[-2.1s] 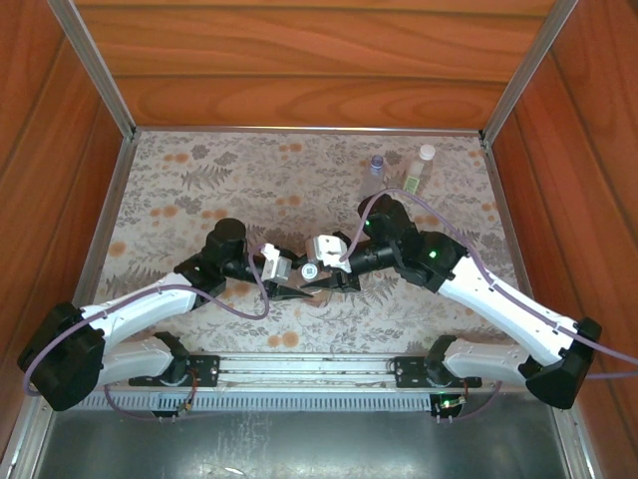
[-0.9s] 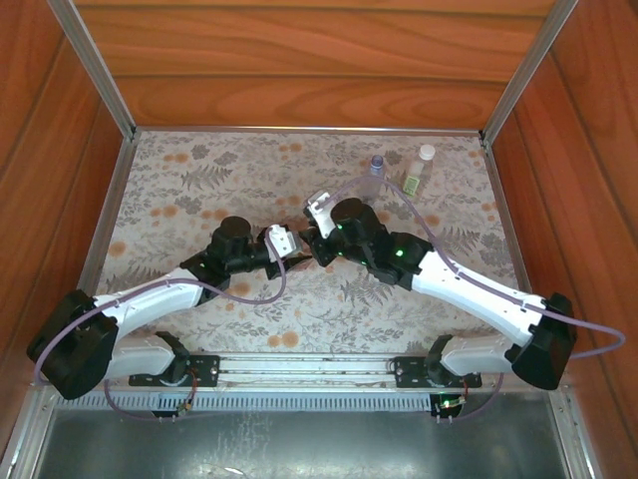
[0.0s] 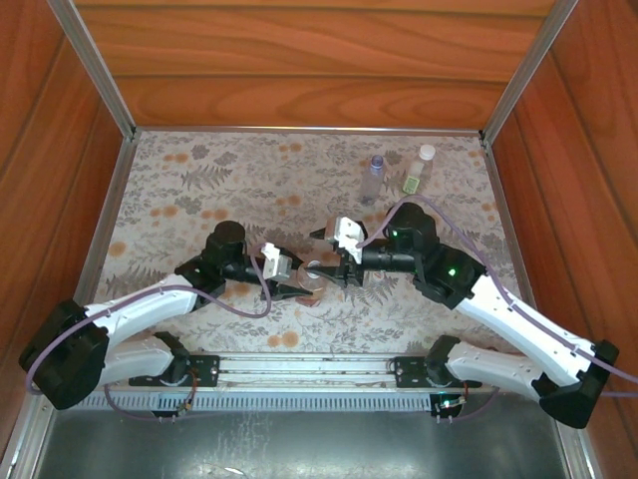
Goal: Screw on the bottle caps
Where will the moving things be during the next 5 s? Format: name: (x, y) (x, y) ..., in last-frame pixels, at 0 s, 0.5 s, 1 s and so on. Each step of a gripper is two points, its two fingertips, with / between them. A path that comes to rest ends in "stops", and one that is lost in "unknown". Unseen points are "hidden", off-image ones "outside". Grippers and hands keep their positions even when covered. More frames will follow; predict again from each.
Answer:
amber tea bottle: (311, 284) (310, 284) (308, 283) (308, 266) (307, 248) (314, 241) (329, 215) (320, 191) (309, 187) stops
white bottle cap: (314, 267) (311, 266) (308, 264) hidden hidden hidden hidden hidden hidden hidden (308, 166)
robot's left gripper: (315, 272)/(312, 293) (315, 274)/(310, 295) (315, 266)/(309, 300) (313, 266)/(309, 293) (303, 231)/(311, 251) (301, 226)/(313, 252) (277, 231)/(297, 265) (272, 239)/(294, 269) (277, 240)/(299, 268) (294, 229)/(316, 258) (304, 230)/(324, 259)
robot's right gripper: (307, 268)/(312, 237) (303, 280)/(302, 261) (299, 273)/(299, 261) (294, 270)/(294, 257) (303, 227)/(311, 221) (306, 220)/(316, 217) (332, 192)/(342, 189) (308, 162)/(317, 159) (297, 165)/(317, 157) (329, 154)/(362, 143) (363, 162)/(399, 158)

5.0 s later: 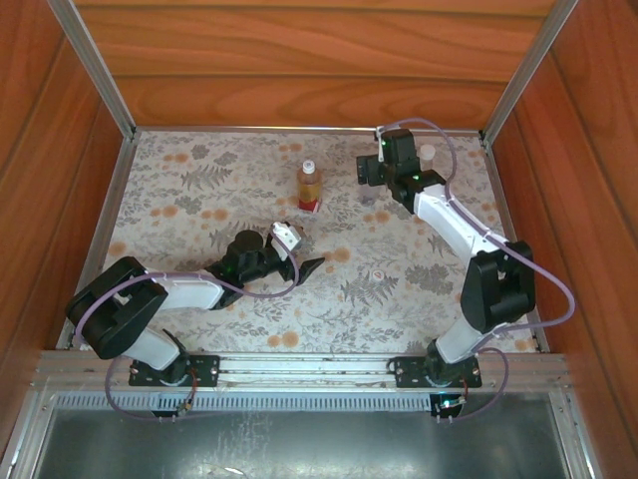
clear bluish bottle: (372, 181) (372, 181) (372, 181) (363, 196) (348, 223) (346, 225) (344, 228) (342, 231) (337, 237) (333, 243) (331, 246)
robot's left gripper: (304, 230)/(324, 259) (305, 230)/(324, 259) (306, 231)/(325, 260) (306, 231)/(325, 260) (315, 216)/(334, 246) (337, 212)/(351, 239) (345, 212)/(356, 236) (348, 216)/(356, 235) (345, 218)/(353, 236) (336, 234)/(344, 252) (333, 239)/(341, 256)
robot's right gripper: (363, 163)/(399, 159) (364, 174)/(391, 172) (365, 170)/(384, 169) (362, 177)/(381, 174) (343, 215)/(361, 207) (339, 222)/(358, 215) (338, 223)/(356, 216) (337, 226)/(356, 218) (340, 223)/(369, 211) (368, 241)/(397, 237) (374, 274)/(393, 274)

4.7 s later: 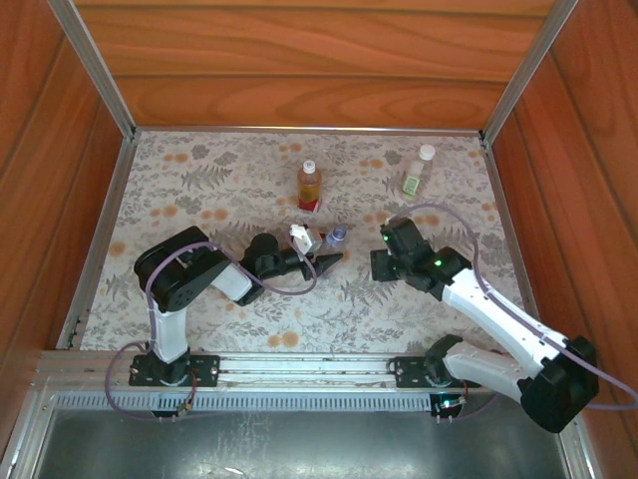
robot's right gripper: (373, 261)/(397, 259) (372, 273)/(389, 273) (370, 276)/(385, 277) (372, 276)/(385, 276) (369, 272)/(383, 272) (371, 275)/(385, 274) (372, 275)/(384, 274) (370, 258)/(382, 257) (362, 238)/(374, 236) (342, 229)/(353, 226) (337, 230)/(347, 228)

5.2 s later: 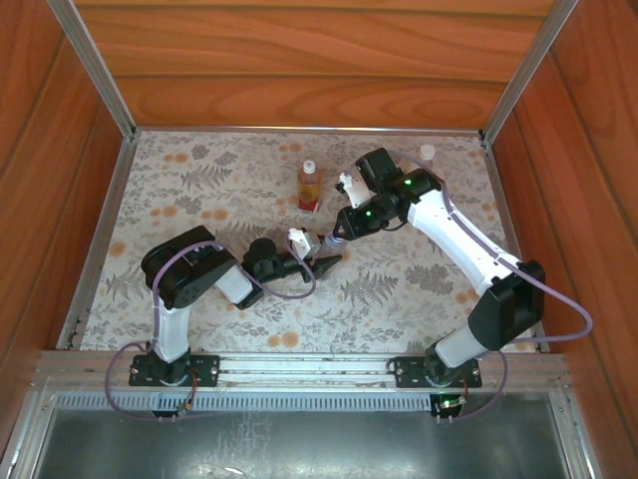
robot's right gripper: (335, 235)/(345, 232) (334, 234)/(344, 231) (333, 233)/(343, 230) (330, 237)/(346, 232) (337, 227)/(349, 224) (338, 225)/(345, 224) (343, 228)/(348, 228) (345, 235)/(349, 235) (344, 223)/(349, 224) (347, 239)/(350, 240) (341, 229)/(358, 228)

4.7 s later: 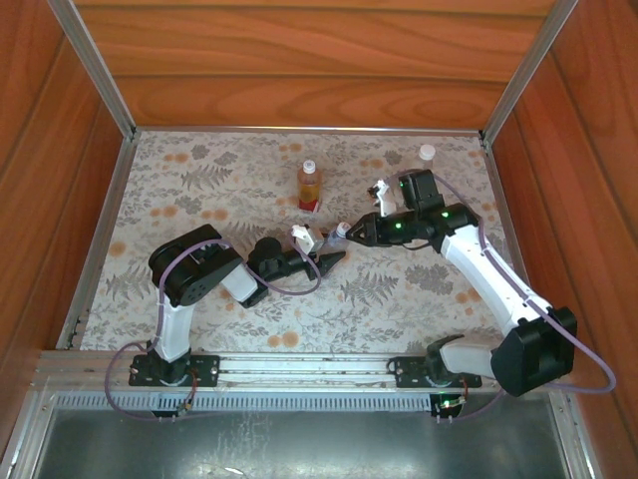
clear bluish bottle: (333, 245) (334, 254) (334, 261) (333, 262) (331, 256) (325, 236) (326, 232) (324, 235) (323, 237) (317, 250) (314, 259)
white bottle cap: (344, 230) (346, 239) (346, 248) (345, 249) (344, 243) (344, 222) (349, 222) (347, 225) (345, 228) (339, 245) (334, 259)
robot's left gripper: (337, 238)/(345, 254) (339, 247)/(345, 265) (345, 255)/(343, 275) (345, 259)/(341, 280) (343, 251)/(342, 271) (331, 220)/(341, 238) (332, 219)/(341, 238) (332, 220)/(343, 244) (333, 223)/(341, 241) (326, 236)/(331, 254) (325, 249)/(327, 267)
robot's right gripper: (346, 236)/(354, 237) (343, 234)/(359, 224) (347, 263)/(348, 235) (342, 261)/(342, 246) (341, 252)/(341, 240) (342, 219)/(349, 215) (344, 221)/(354, 219) (343, 221)/(351, 220) (340, 224)/(348, 222) (343, 255)/(353, 232) (337, 277)/(335, 251)

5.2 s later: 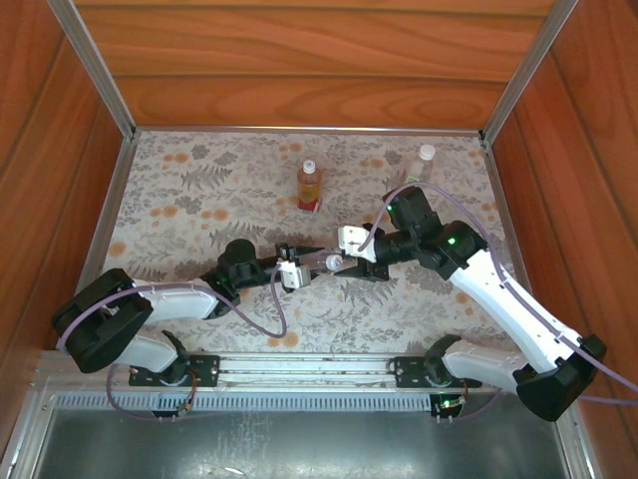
clear bluish bottle: (314, 260) (313, 259) (315, 252) (313, 248) (313, 242) (315, 235) (315, 233) (315, 233) (325, 231) (348, 211) (353, 202)
white bottle cap: (334, 261) (333, 258) (333, 249) (331, 242) (329, 231) (328, 220) (327, 217) (328, 217) (339, 213) (355, 193) (358, 184)
robot's left gripper: (325, 251)/(327, 269) (325, 249)/(328, 268) (323, 240)/(327, 256) (319, 237)/(323, 251) (317, 232)/(324, 245) (324, 225)/(331, 238) (322, 222)/(331, 239) (323, 224)/(331, 238) (311, 222)/(328, 252) (287, 237)/(309, 264) (284, 239)/(307, 265)
robot's right gripper: (335, 275)/(334, 252) (333, 269)/(332, 254) (330, 256)/(335, 246) (328, 247)/(337, 243) (320, 247)/(341, 233) (312, 238)/(328, 225) (312, 234)/(324, 224) (309, 232)/(324, 222) (320, 227)/(334, 219) (347, 203)/(364, 197) (345, 192)/(362, 186)

